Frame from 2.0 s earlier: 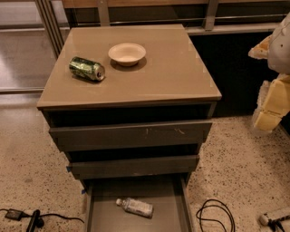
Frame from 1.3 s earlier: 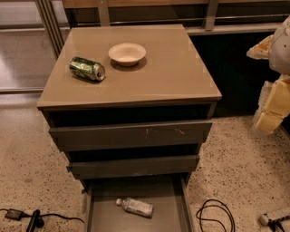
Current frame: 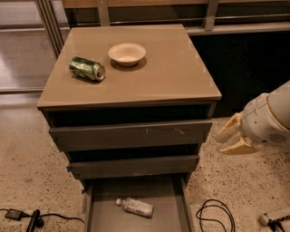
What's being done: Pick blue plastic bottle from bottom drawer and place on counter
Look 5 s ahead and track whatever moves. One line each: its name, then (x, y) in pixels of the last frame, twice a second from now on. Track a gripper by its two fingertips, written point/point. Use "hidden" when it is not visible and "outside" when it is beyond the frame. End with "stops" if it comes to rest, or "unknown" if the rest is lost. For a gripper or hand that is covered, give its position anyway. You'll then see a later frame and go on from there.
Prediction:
robot gripper: (216, 140)/(218, 150) (216, 141)/(218, 148) (211, 148)/(213, 154) (206, 157)/(207, 162) (205, 158)/(206, 163) (203, 157)/(203, 165) (198, 156)/(196, 174) (202, 152)/(194, 193) (201, 154)/(193, 204) (196, 161)/(188, 213) (184, 176)/(178, 230)

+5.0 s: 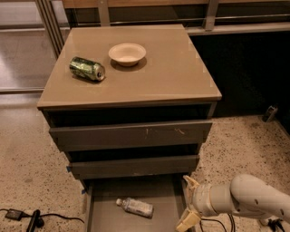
robot gripper: (184, 176)/(178, 230) (178, 178)/(169, 229) (175, 178)/(165, 229) (169, 178)/(159, 227) (162, 177)/(152, 224) (164, 175)/(155, 220) (164, 174)/(155, 217) (158, 181)/(150, 224) (153, 188)/(145, 230) (151, 190)/(143, 230) (150, 192)/(141, 230)

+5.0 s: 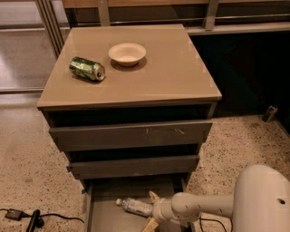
robot gripper: (150, 192)/(141, 230) (148, 193)/(139, 230) (145, 193)/(135, 230) (146, 193)/(136, 230) (147, 192)/(137, 228) (145, 194)/(137, 226) (141, 200)/(136, 219) (141, 201)/(136, 218) (142, 202)/(138, 218) (145, 202)/(140, 218) (147, 203)/(142, 219)

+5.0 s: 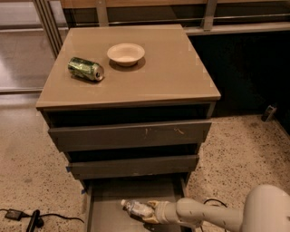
clear plastic bottle with blue label: (140, 210) (145, 208) (150, 205) (152, 201) (150, 193) (150, 184) (152, 179) (162, 161) (175, 148) (177, 130) (177, 121)
robot gripper: (147, 203)/(142, 219) (152, 201)/(148, 218) (159, 198)/(154, 217) (160, 194)/(156, 213) (159, 185)/(156, 205) (159, 175)/(156, 195) (160, 170)/(157, 190) (171, 152)/(168, 173) (184, 138)/(180, 161) (188, 120)/(184, 143) (188, 111)/(184, 134)

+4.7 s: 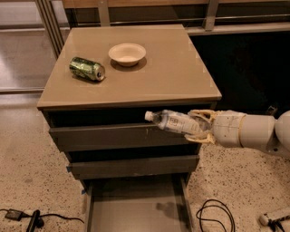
clear plastic bottle with blue label: (178, 123) (177, 119) (177, 102) (178, 83) (180, 71) (176, 65) (172, 58) (167, 56) (167, 60) (170, 65) (174, 70)
robot gripper: (188, 113)/(185, 136) (187, 109)/(183, 133) (188, 92)/(184, 116) (190, 71)/(186, 96) (192, 58)/(188, 84) (188, 53)/(183, 77) (184, 47)/(178, 70) (179, 45)/(172, 66) (178, 49)/(172, 69) (181, 54)/(175, 72) (185, 58)/(177, 75)

